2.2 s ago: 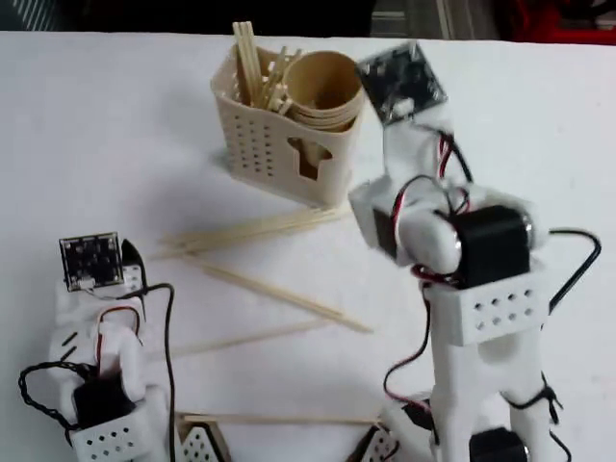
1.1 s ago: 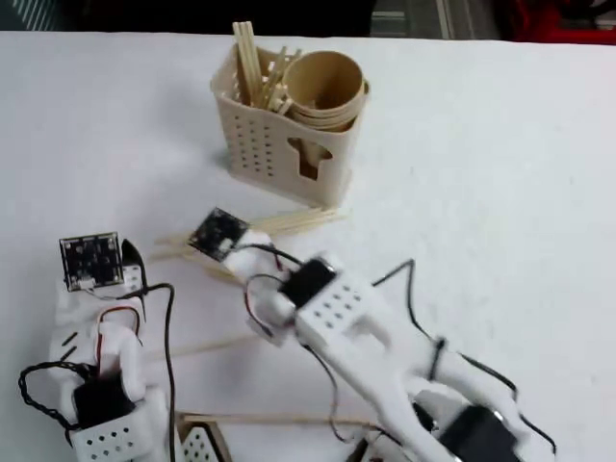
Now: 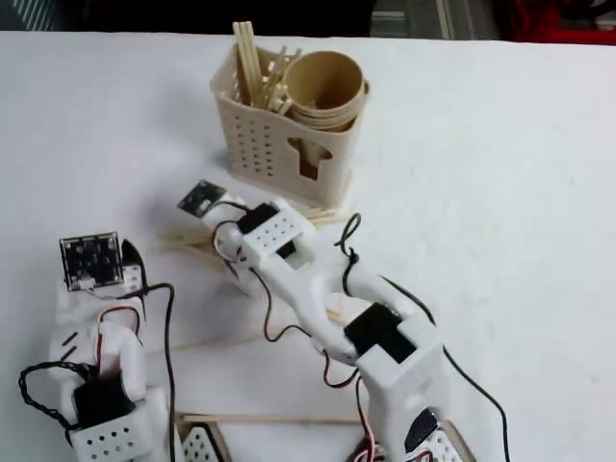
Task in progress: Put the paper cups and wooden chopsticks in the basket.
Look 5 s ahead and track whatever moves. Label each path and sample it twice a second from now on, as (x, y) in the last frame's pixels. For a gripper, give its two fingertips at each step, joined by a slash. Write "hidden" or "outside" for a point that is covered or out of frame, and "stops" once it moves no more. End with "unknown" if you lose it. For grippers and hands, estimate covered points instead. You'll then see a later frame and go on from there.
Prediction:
wooden chopstick: (262, 281) hidden hidden hidden (226, 40) (245, 51) (239, 94) stops
left gripper: (125, 240)/(117, 242) (125, 240)/(117, 242) (125, 240)/(117, 242) (125, 240)/(117, 242) (125, 240)/(117, 242) (125, 240)/(117, 242) (125, 240)/(117, 242) (125, 240)/(117, 242) (131, 237)/(124, 239) (146, 232)/(137, 232) (164, 225)/(151, 223)
right gripper: (234, 273)/(252, 254) (247, 276)/(255, 269) (232, 184)/(241, 178) (217, 91)/(228, 87) (211, 20)/(222, 17) (236, 42)/(250, 37) (250, 117)/(279, 102) (294, 192)/(316, 182) (354, 200)/(370, 196) (385, 191)/(398, 190) (391, 189)/(403, 190)

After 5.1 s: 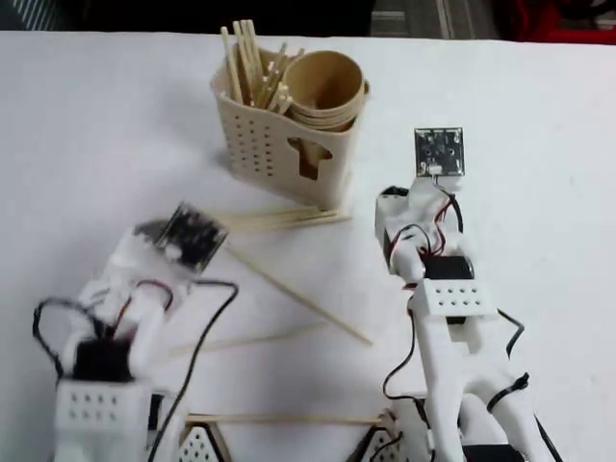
wooden chopstick: (298, 295) (298, 295) (298, 296) (297, 297) (298, 300) (299, 306) (299, 312) stops
wooden chopstick: (246, 222) (246, 222) (246, 222) (246, 225) (242, 233) (230, 246) (218, 258) stops
wooden chopstick: (267, 227) (267, 227) (267, 227) (266, 228) (265, 235) (262, 251) (260, 267) hidden hidden hidden (243, 29)
left gripper: (167, 223)/(154, 221) (210, 231)/(189, 202) (222, 238)/(202, 205) (223, 242)/(210, 214) (217, 247)/(211, 232) (207, 264)/(203, 252) (197, 281)/(195, 273) (218, 196)/(213, 191) (238, 111)/(231, 108) (258, 26)/(249, 25) (249, 40)/(241, 40)
right gripper: (392, 189)/(404, 190) (392, 189)/(404, 190) (392, 189)/(404, 190) (392, 189)/(404, 190) (392, 189)/(404, 190) (392, 189)/(404, 190) (392, 189)/(404, 190) (396, 186)/(408, 188) (400, 184)/(413, 186) stops

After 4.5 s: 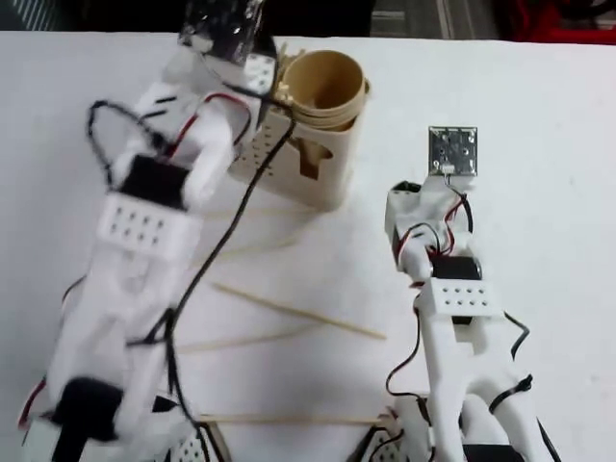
wooden chopstick: (237, 215) (237, 215) (237, 215) (237, 215) (237, 215) (237, 215) (237, 216) (238, 219) (238, 223) (239, 230) (240, 237)
wooden chopstick: (216, 258) (216, 258) (216, 258) (216, 258) (216, 258) (216, 258) (216, 260) (216, 263) (216, 263) (218, 269) (220, 279)
wooden chopstick: hidden (243, 29) (276, 53) (268, 94) stops
left gripper: (258, 26)/(249, 25) (249, 40)/(241, 40) (273, 67)/(241, 58) (260, 74)/(223, 60) (224, 137)/(196, 121) (189, 200)/(168, 183) (202, 228)/(185, 203) (220, 258)/(209, 223) (210, 233)/(194, 206) (217, 251)/(202, 223) (220, 262)/(206, 229)

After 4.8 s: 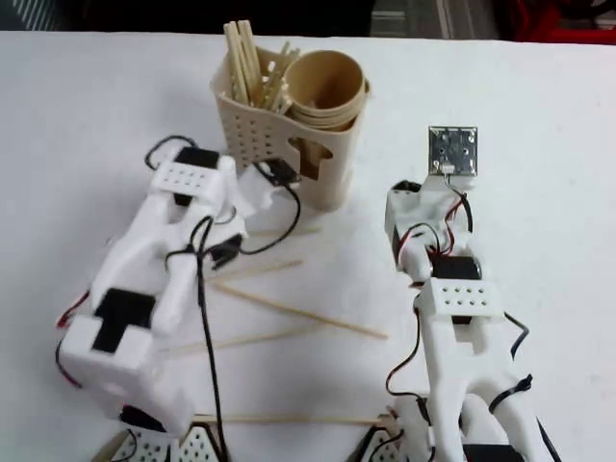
wooden chopstick: (240, 236) (239, 240) (239, 244) (239, 248) (239, 260) (239, 271) (239, 275) (240, 273) (243, 267) (239, 272) (230, 264)
left gripper: (221, 268)/(208, 233) (218, 254)/(204, 222) (215, 240)/(200, 212) (212, 226)/(196, 201) (215, 242)/(202, 217) (219, 258)/(208, 232) (229, 274)/(218, 248) (240, 280)/(229, 256) (242, 278)/(235, 263) (234, 283)/(231, 273) (228, 272)/(224, 264)

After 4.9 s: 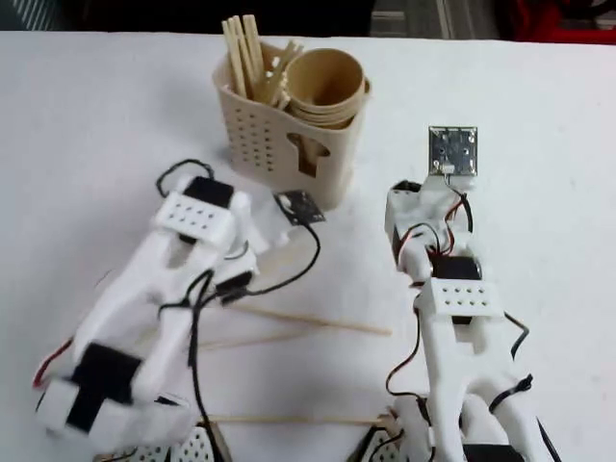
wooden chopstick: (231, 284) (228, 184) (224, 84) (227, 35) (240, 64) (253, 93) (258, 104) stops
wooden chopstick: (221, 292) (221, 191) (220, 90) (226, 40) (241, 68) (257, 96) (263, 107) stops
left gripper: (227, 294)/(224, 285) (230, 186)/(223, 181) (232, 78)/(222, 76) (233, 21)/(215, 19) (231, 39)/(199, 34) (230, 56)/(183, 49) (197, 108)/(157, 102) (144, 182)/(124, 181) (111, 232)/(103, 234) (108, 246)/(100, 248) (106, 258)/(98, 260)
right gripper: (404, 182)/(417, 184) (406, 180)/(419, 182) (409, 178)/(421, 180) (410, 177)/(423, 179) (410, 177)/(423, 179) (410, 177)/(423, 179) (396, 189)/(408, 190) (372, 209)/(385, 208) (342, 245)/(356, 235) (303, 305)/(320, 275) (272, 349)/(291, 308)

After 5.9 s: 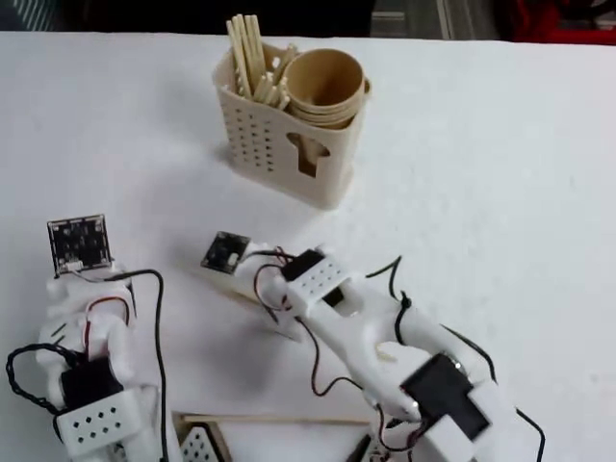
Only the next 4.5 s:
wooden chopstick: (289, 314) (274, 239) (253, 157) (224, 59) (250, 51) (252, 77) (253, 92) stops
wooden chopstick: (258, 303) (245, 214) (229, 122) (215, 36) (243, 30) (238, 48) (248, 95) stops
right gripper: (276, 320)/(284, 308) (269, 248)/(278, 240) (249, 159)/(260, 153) (204, 30)/(217, 27) (240, 33)/(253, 29) (244, 52)/(263, 46) (272, 116)/(294, 108) (298, 291)/(316, 271) (309, 398)/(320, 366) (300, 429)/(302, 369)

